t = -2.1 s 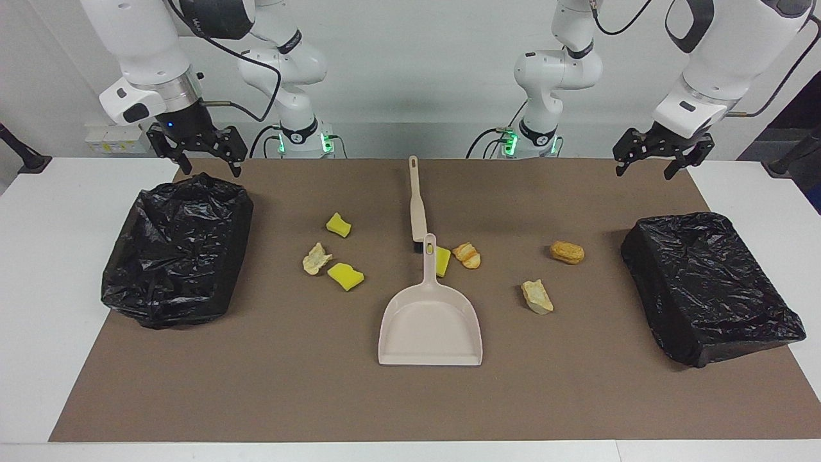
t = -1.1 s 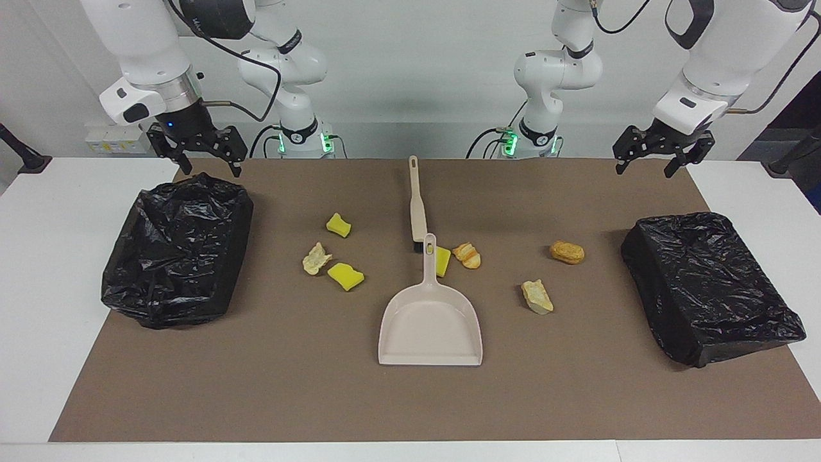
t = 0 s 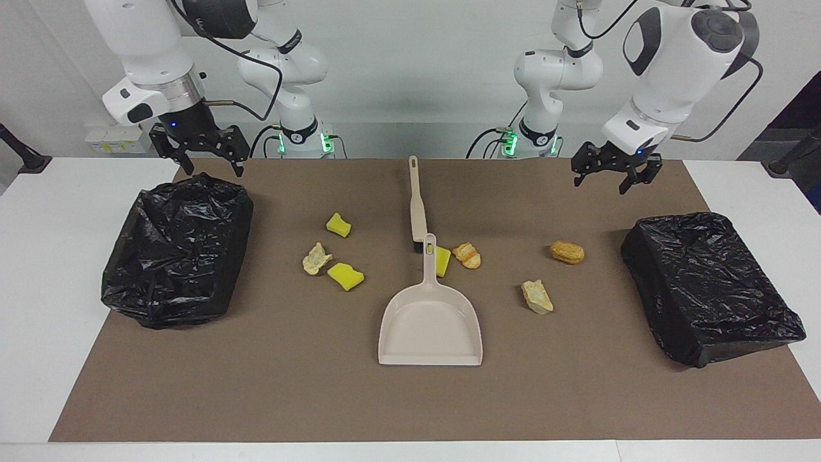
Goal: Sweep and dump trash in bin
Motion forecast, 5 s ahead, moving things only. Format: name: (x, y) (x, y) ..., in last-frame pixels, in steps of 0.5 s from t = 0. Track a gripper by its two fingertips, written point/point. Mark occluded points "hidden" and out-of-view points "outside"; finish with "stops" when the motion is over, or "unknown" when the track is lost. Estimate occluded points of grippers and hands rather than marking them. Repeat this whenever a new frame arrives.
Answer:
beige dustpan: (430, 318) (430, 318) (430, 318) (430, 318) (427, 319) (413, 320) (394, 315) (345, 280) (339, 268) (345, 253) (371, 239)
beige hand brush: (417, 207) (417, 207) (417, 207) (417, 207) (417, 206) (418, 206) (421, 204) (434, 199) (457, 203) (528, 226) (633, 257)
robot's left gripper: (576, 185)/(618, 191) (514, 191)/(551, 202) (451, 178)/(483, 190) (416, 175)/(446, 185) (402, 177)/(431, 186) (406, 182)/(426, 187) (414, 185)/(422, 187) (436, 171)/(445, 172) (492, 187)/(502, 186) (556, 213)/(567, 211) (620, 226)/(631, 224)
robot's right gripper: (194, 172)/(240, 173) (272, 198)/(315, 203) (372, 248)/(410, 256) (417, 255)/(453, 262) (419, 265)/(447, 269) (422, 268)/(435, 270) (388, 261)/(401, 262) (317, 221)/(331, 217) (283, 216)/(293, 207) (304, 226)/(311, 216) (322, 224)/(326, 213)

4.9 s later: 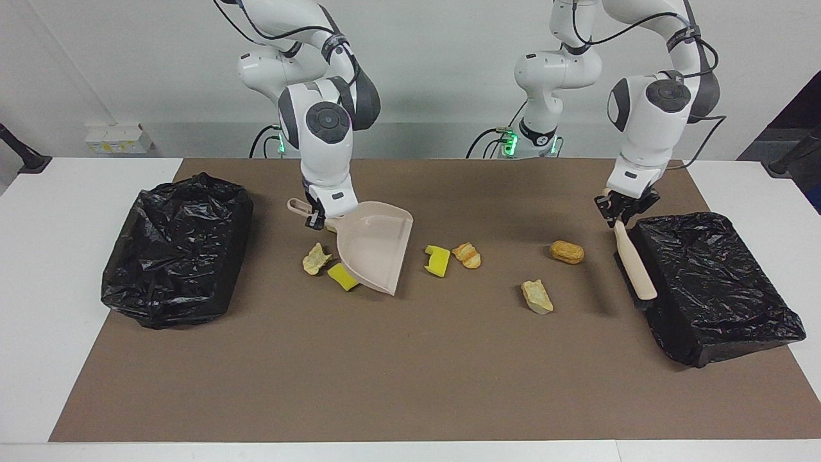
beige hand brush: (634, 258) (619, 259) (585, 264) (522, 264) (479, 260) (433, 238) (423, 220) (450, 214) (518, 218) (534, 207) (517, 207)
yellow and green sponge piece: (439, 261) (439, 261) (439, 261) (439, 261) (437, 260) (415, 256) (414, 254) (429, 247) stops
striped croissant piece: (467, 255) (467, 255) (467, 255) (467, 255) (461, 253) (417, 255) (395, 266) (401, 268) stops
golden bread roll: (567, 252) (563, 252) (552, 250) (518, 237) (517, 230) (517, 230) (517, 230) (517, 230) (517, 230) (517, 230) (505, 234)
pale bread chunk: (536, 296) (536, 296) (534, 296) (511, 292) (464, 286) (419, 256) (398, 231) (392, 231) stops
robot's left gripper: (613, 225)/(623, 223) (596, 226)/(605, 224) (553, 239)/(563, 237) (509, 232)/(518, 231) (471, 229)/(481, 230) (428, 207)/(437, 209) (406, 190)/(415, 192) (443, 178)/(453, 178) (509, 192)/(517, 188) (508, 177)/(516, 172) (481, 190)/(489, 187)
robot's right gripper: (320, 226)/(325, 216) (330, 225)/(333, 215) (333, 231)/(335, 221) (335, 232)/(338, 221) (335, 232)/(338, 221) (334, 232)/(337, 221) (335, 232)/(338, 221) (335, 231)/(338, 221) (335, 232)/(338, 221) (334, 235)/(337, 225) (338, 239)/(341, 229)

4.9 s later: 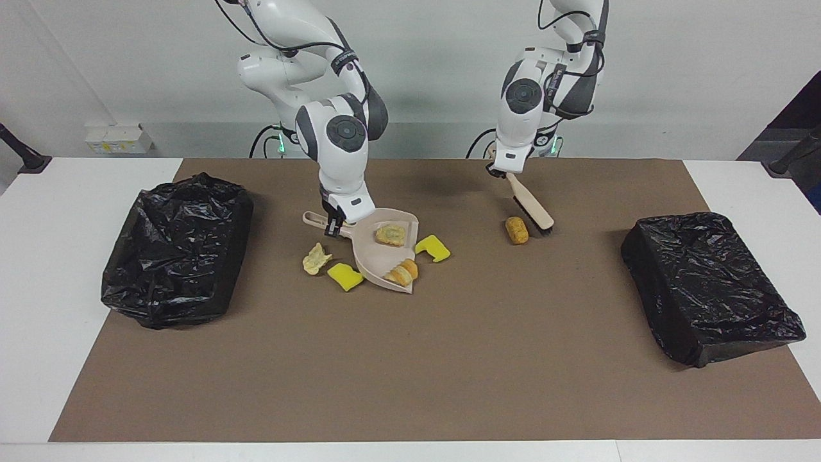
beige hand brush: (529, 201) (478, 227) (433, 211) (417, 200) (449, 213) (463, 230) (432, 228) (411, 224) (415, 224) (412, 219) (410, 214)
yellow and green sponge piece: (432, 248) (439, 250) (415, 250) (432, 251) (439, 252) (439, 252) (422, 250) (406, 247) (407, 245) (410, 240) (413, 234)
golden bread roll: (517, 230) (465, 247) (428, 242) (428, 235) (428, 231) (427, 231) (408, 229) (390, 227) stops
pale bread chunk: (391, 235) (395, 237) (395, 237) (395, 237) (395, 237) (395, 236) (385, 241) (375, 246) stops
robot's left gripper: (486, 187)/(494, 183) (465, 195)/(474, 195) (426, 178)/(434, 180) (403, 162)/(412, 164) (440, 182)/(449, 181) (456, 198)/(465, 196) (422, 203)/(431, 203) (401, 194)/(410, 195) (408, 195)/(417, 196) (406, 187)/(416, 188) (404, 183)/(414, 184)

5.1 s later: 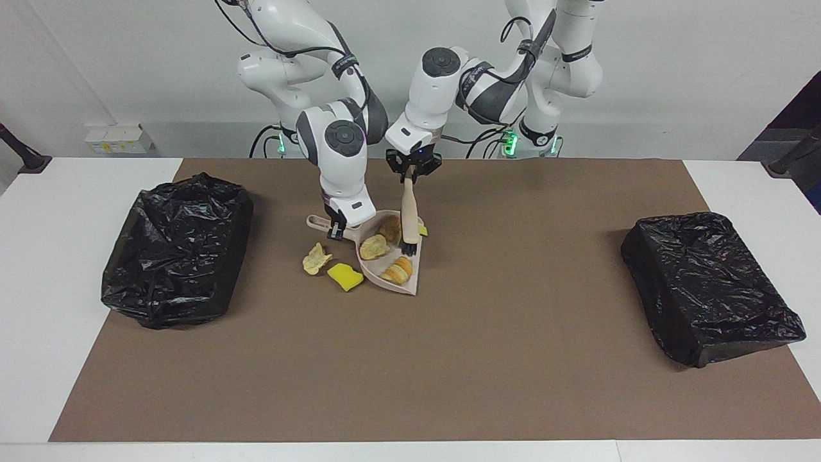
beige dustpan: (384, 248) (376, 251) (373, 252) (355, 253) (270, 242) (177, 229) (125, 235) (123, 228) (114, 191) (166, 197) (265, 231)
beige hand brush: (409, 213) (414, 209) (455, 220) (451, 208) (432, 190) (427, 185) stops
yellow and green sponge piece: (413, 232) (406, 255) (402, 254) (384, 255) (297, 240) (206, 228) (167, 241) (191, 257) (204, 260) stops
striped croissant piece: (398, 271) (390, 273) (386, 275) (366, 277) (276, 265) (183, 253) (141, 261) (164, 272) (189, 282) stops
golden bread roll: (390, 228) (384, 231) (381, 229) (363, 229) (282, 216) (192, 204) (151, 214) (186, 229) (215, 237) stops
pale bread chunk: (375, 246) (367, 250) (363, 250) (342, 252) (258, 241) (164, 228) (124, 235) (160, 249) (182, 254) stops
robot's left gripper: (402, 181)/(411, 182) (402, 175)/(412, 175) (439, 186)/(449, 184) (435, 176)/(444, 174) (415, 161)/(424, 160) (414, 162)/(422, 160) (416, 164)/(425, 163) (418, 171)/(447, 166) (470, 181)/(503, 178) (529, 192)/(565, 191) (589, 198)/(628, 200)
robot's right gripper: (338, 239)/(341, 229) (331, 241)/(334, 231) (325, 245)/(328, 234) (301, 248)/(305, 236) (213, 241)/(220, 229) (112, 221)/(119, 209) (47, 223)/(53, 210) (57, 222)/(63, 209) (36, 168)/(44, 156) (83, 169)/(92, 158) (207, 198)/(217, 189)

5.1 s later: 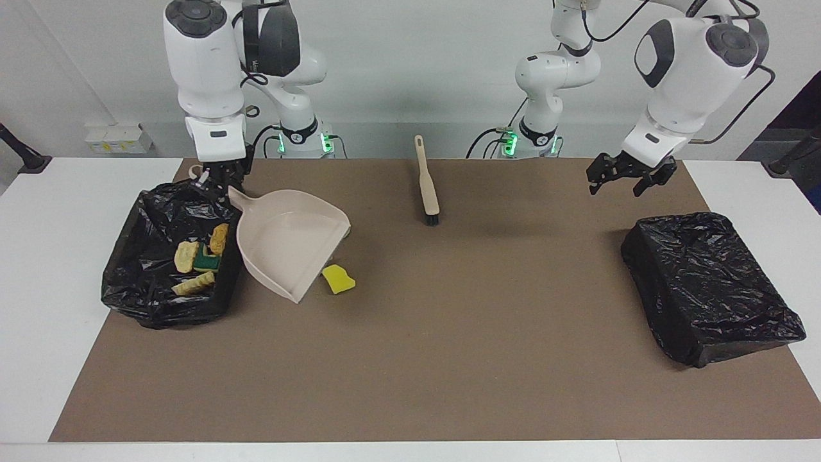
beige dustpan: (287, 239) (359, 274) (415, 292) (435, 298) stops
robot's left gripper: (595, 191)/(635, 193) (613, 167)/(657, 168) (618, 163)/(662, 164) (621, 163)/(665, 163) (626, 163)/(669, 163) (625, 163)/(668, 163) (621, 162)/(664, 162) (623, 158)/(667, 159) (619, 169)/(663, 170) (618, 185)/(661, 186) (616, 188)/(659, 190)
robot's right gripper: (225, 205)/(236, 195) (310, 226)/(322, 219) (386, 246)/(399, 243) (427, 248)/(439, 246) (422, 252)/(434, 251) (412, 252)/(445, 247) (390, 249)/(428, 244) (368, 203)/(407, 198) (399, 156)/(433, 153) (405, 157)/(434, 153) (412, 157)/(427, 155)

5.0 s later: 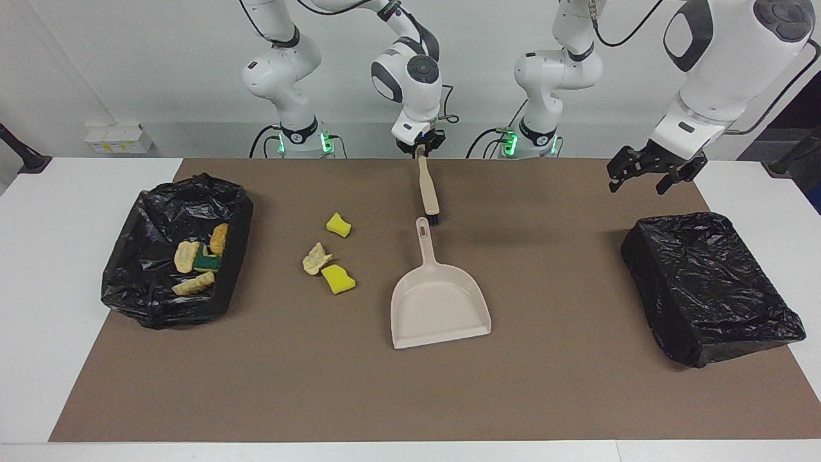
beige dustpan: (439, 300) (439, 300) (439, 300) (439, 300) (439, 300) (439, 300) (439, 300) (440, 301) (452, 297) (461, 281) (452, 264)
beige hand brush: (427, 184) (430, 185) (400, 173) (326, 186) (285, 221) (295, 236) (301, 234) (296, 233) (290, 236) stops
robot's left gripper: (615, 188)/(659, 190) (603, 189)/(647, 191) (598, 188)/(641, 191) (581, 202)/(623, 206) (495, 230)/(533, 231) (410, 240)/(443, 239) (405, 245)/(437, 243) (417, 244)/(429, 244) (474, 241)/(485, 245) (515, 233)/(523, 242) (491, 225)/(496, 235)
robot's right gripper: (413, 157)/(427, 155) (421, 156)/(429, 155) (404, 139)/(413, 139) (332, 140)/(342, 140) (262, 186)/(272, 186) (281, 198)/(291, 197) (290, 194)/(299, 193) (282, 193)/(291, 192) stops

